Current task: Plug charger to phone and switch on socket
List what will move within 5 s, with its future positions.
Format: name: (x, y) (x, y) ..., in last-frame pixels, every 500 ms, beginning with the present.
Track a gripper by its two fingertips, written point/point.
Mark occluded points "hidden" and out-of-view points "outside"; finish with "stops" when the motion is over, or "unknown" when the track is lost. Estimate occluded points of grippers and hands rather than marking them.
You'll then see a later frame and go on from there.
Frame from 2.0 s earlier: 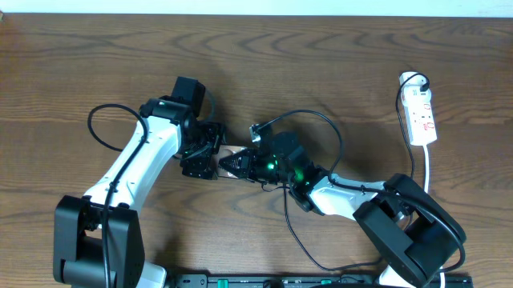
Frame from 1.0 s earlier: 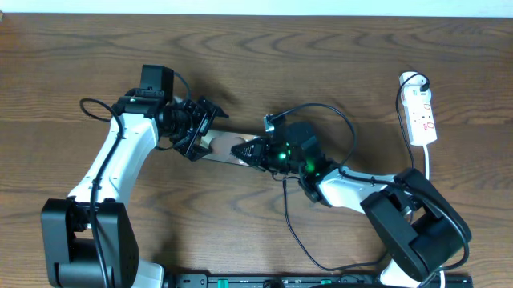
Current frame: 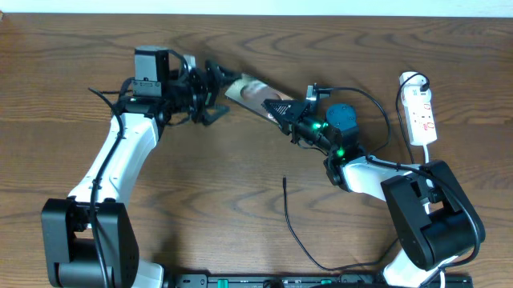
Galaxy phone: (257, 100) (252, 98) (247, 96) (242, 95) (240, 96) (239, 96) (238, 96) stops
robot's left gripper: (228, 102)/(240, 73) (228, 94)/(237, 63) (224, 92)/(234, 62) (219, 90)/(230, 61) (219, 88)/(230, 62) (225, 86)/(233, 68) (226, 82)/(229, 75) (228, 79)/(228, 77) stops
robot's right gripper: (265, 104)/(265, 104) (270, 98)/(270, 98) (259, 96)/(259, 96) (246, 100)/(245, 101) stops

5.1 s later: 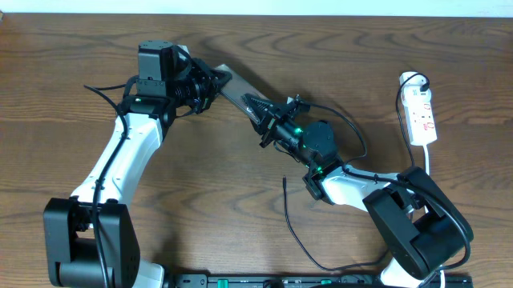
Galaxy phone: (238, 92) (238, 93) (238, 93) (201, 90) (163, 88) (161, 99) stops
robot's left gripper: (228, 76)/(228, 75) (227, 76)/(227, 75) (225, 76)/(225, 74) (199, 70)/(199, 69) (149, 69)/(149, 68) (151, 74)/(151, 74) stops
robot's right gripper: (244, 99)/(244, 99) (245, 96)/(243, 101) (250, 86)/(240, 109) (251, 84)/(239, 114) (244, 92)/(242, 116) (227, 108)/(244, 114) (253, 137)/(285, 140) (269, 178)/(307, 175) (271, 171)/(308, 178) (266, 183)/(302, 189) (265, 184)/(301, 190)

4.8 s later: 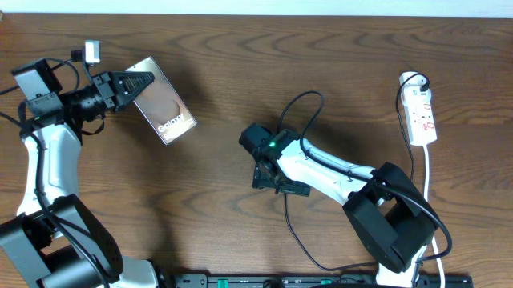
robot's right gripper: (266, 184)/(300, 189) (265, 186)/(300, 192) (264, 191)/(295, 194) (270, 184)/(296, 188) (271, 187)/(291, 189) (276, 187)/(286, 188) (279, 188)/(283, 188) (282, 189)/(282, 189) (284, 196)/(284, 196) (284, 206)/(284, 206) (283, 218)/(283, 218)

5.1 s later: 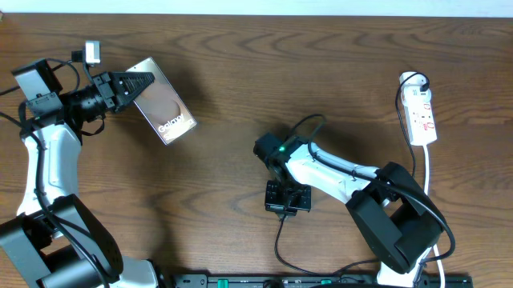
Galaxy phone: (161, 100) (161, 100) (161, 100) (165, 101) (179, 103) (187, 105) (189, 105) stops
black charger cable: (362, 206) (350, 200) (323, 186) (320, 183) (321, 181) stops
robot's left gripper: (152, 76)/(152, 76) (152, 76)/(152, 76) (152, 77)/(152, 76) (158, 77)/(158, 77) (171, 78)/(171, 78) (180, 80)/(181, 80) (181, 80)/(181, 80) (183, 81)/(183, 81) (188, 81)/(188, 81) stops
robot's right gripper: (283, 219)/(283, 219) (251, 201)/(251, 201) (211, 177)/(211, 177) (206, 174)/(206, 174) (209, 167)/(209, 167) (210, 161)/(210, 161) (209, 160)/(209, 160) stops

